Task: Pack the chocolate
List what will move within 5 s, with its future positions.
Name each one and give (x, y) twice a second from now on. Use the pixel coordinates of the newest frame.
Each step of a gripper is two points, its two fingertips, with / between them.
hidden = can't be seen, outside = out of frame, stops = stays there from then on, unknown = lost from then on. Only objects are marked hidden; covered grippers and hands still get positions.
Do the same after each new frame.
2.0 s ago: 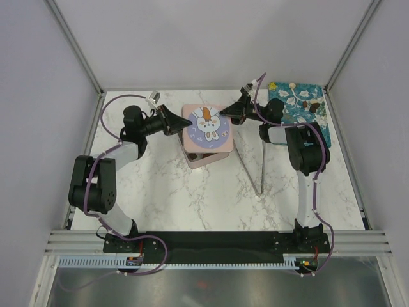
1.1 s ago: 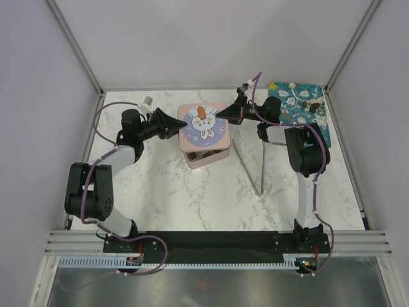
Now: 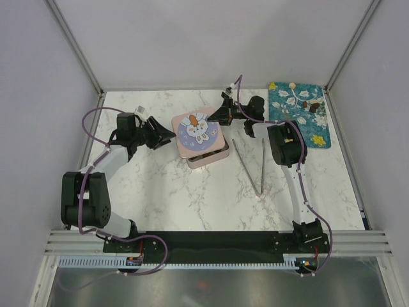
pink tin lid with rabbit picture: (198, 132) (199, 135) (202, 134) (203, 133) (203, 133) (203, 135) (203, 137) (204, 138) (205, 133) (205, 127) (204, 123)
robot's left gripper: (170, 140)/(175, 135) (177, 148)/(181, 143) (182, 147)/(185, 144) (183, 148)/(186, 144) (183, 148)/(187, 145) (184, 152)/(187, 149) (186, 156)/(189, 153) (186, 156)/(189, 153) (187, 156)/(190, 153) (185, 152)/(189, 148) (176, 123)/(183, 118)
robot's right gripper: (207, 121)/(207, 122) (208, 124)/(208, 125) (211, 124)/(212, 125) (211, 122)/(211, 123) (211, 122)/(211, 123) (211, 123)/(211, 124) (212, 127)/(212, 128) (212, 127)/(212, 129) (217, 123)/(218, 126) (217, 122)/(217, 124) (217, 115)/(217, 117)

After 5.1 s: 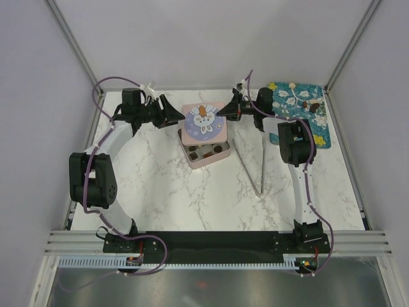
pink tin lid with rabbit picture: (204, 123) (200, 125) (198, 122) (202, 125) (203, 127) (203, 130) (201, 133) (202, 137) stops
robot's left gripper: (178, 122)/(184, 117) (176, 129)/(184, 125) (176, 124)/(182, 121) (182, 128)/(185, 126) (187, 131)/(188, 129) (187, 132)/(187, 131) (184, 141)/(186, 138) (181, 149)/(185, 144) (181, 151)/(185, 146) (181, 153)/(185, 148) (181, 148)/(185, 143)
robot's right gripper: (217, 116)/(217, 117) (212, 116)/(212, 117) (211, 113)/(211, 114) (210, 112)/(210, 115) (218, 115)/(219, 119) (219, 121)/(219, 123) (216, 122)/(216, 123) (215, 126)/(216, 127) stops

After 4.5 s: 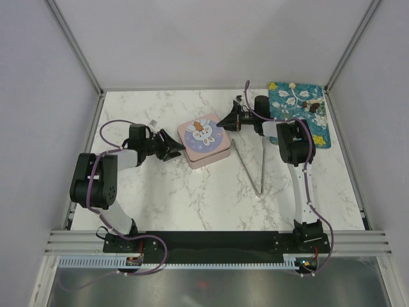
pink tin lid with rabbit picture: (204, 138) (205, 137) (206, 137) (206, 136) (206, 135) (205, 133) (206, 134) (203, 134) (204, 129) (195, 134) (197, 137)
robot's left gripper: (181, 153)/(185, 148) (181, 148)/(185, 143) (181, 145)/(185, 140) (180, 142)/(185, 137) (179, 143)/(184, 138) (178, 143)/(183, 138) (177, 140)/(182, 135) (175, 139)/(180, 133) (174, 140)/(180, 135) (170, 142)/(175, 136) (173, 148)/(178, 143)
robot's right gripper: (217, 127)/(218, 128) (218, 125)/(218, 127) (221, 128)/(222, 131) (222, 129)/(222, 130) (220, 128)/(221, 129) (219, 122)/(219, 124) (218, 122)/(218, 123) (215, 122)/(215, 123) (216, 114)/(216, 115) (206, 118)/(206, 119) (208, 122)/(208, 123)

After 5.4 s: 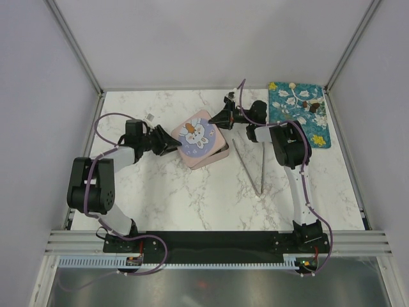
robot's left gripper: (177, 147)/(181, 144) (180, 149)/(183, 145) (182, 146)/(186, 143) (183, 147)/(186, 144) (184, 146)/(188, 143) (184, 147)/(188, 143) (183, 147)/(187, 143) (178, 140)/(182, 136) (187, 137)/(191, 134) stops
robot's right gripper: (209, 123)/(209, 124) (211, 123)/(211, 125) (215, 121)/(215, 124) (219, 118)/(219, 127) (225, 117)/(231, 127) (221, 123)/(231, 127) (218, 132)/(222, 133) (218, 131)/(222, 132) (217, 131)/(220, 132) (221, 122)/(226, 124) (209, 135)/(209, 135)

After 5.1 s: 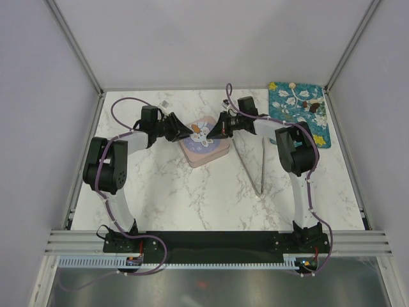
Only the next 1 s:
robot's left gripper: (189, 135)/(192, 133) (181, 127)/(187, 123) (165, 143)/(179, 144)
robot's right gripper: (209, 138)/(209, 138) (216, 128)/(229, 131) (250, 145)/(270, 146)

